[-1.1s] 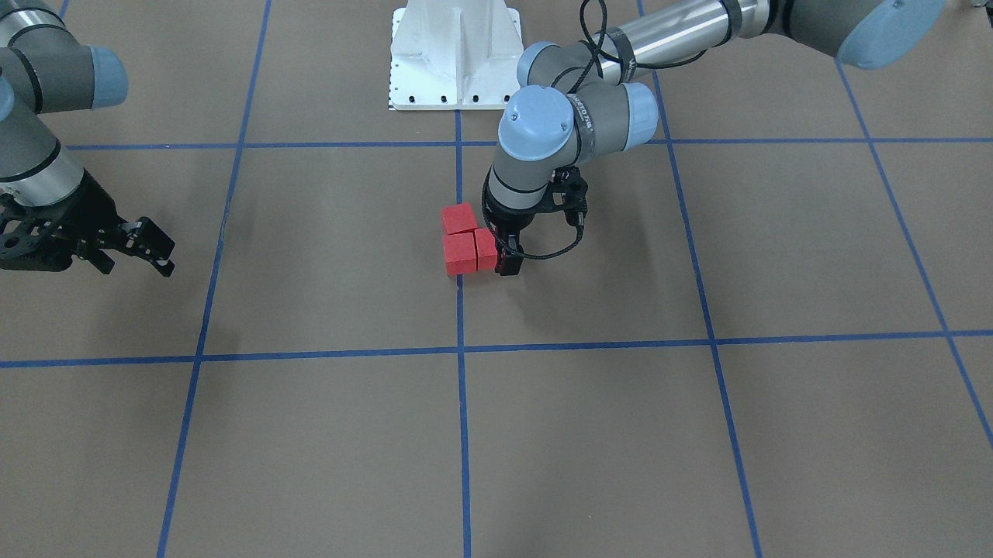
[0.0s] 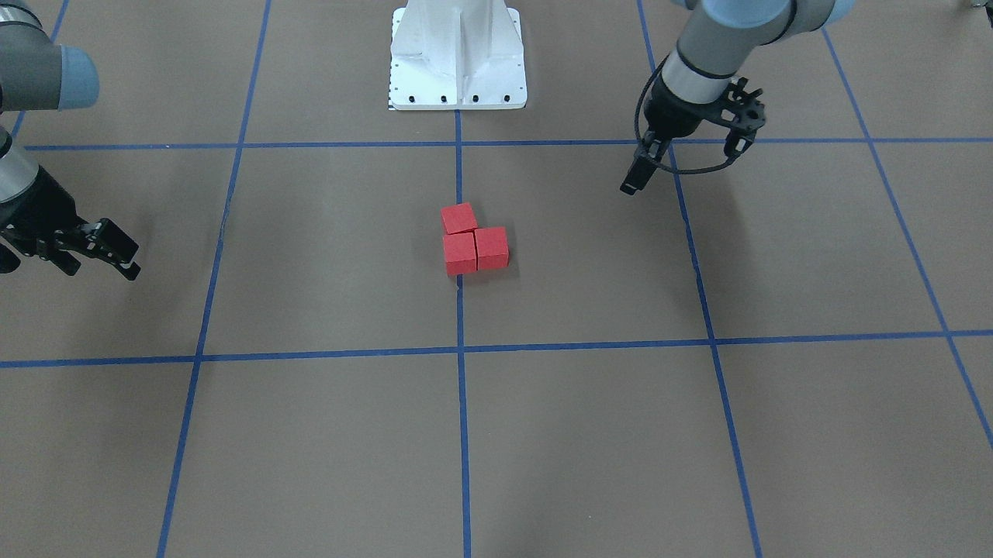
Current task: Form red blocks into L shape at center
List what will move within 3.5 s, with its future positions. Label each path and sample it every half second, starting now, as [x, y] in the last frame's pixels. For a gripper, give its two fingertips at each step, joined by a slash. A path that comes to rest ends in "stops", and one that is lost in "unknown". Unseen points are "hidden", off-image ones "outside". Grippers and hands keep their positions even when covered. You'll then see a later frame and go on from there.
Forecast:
robot's left gripper: [639, 154]/[621, 194] [784, 141]/[749, 167] [939, 139]/[892, 151] outside/[976, 151] stops
robot's right gripper: [136, 276]/[80, 272] [45, 267]/outside outside outside outside outside outside outside

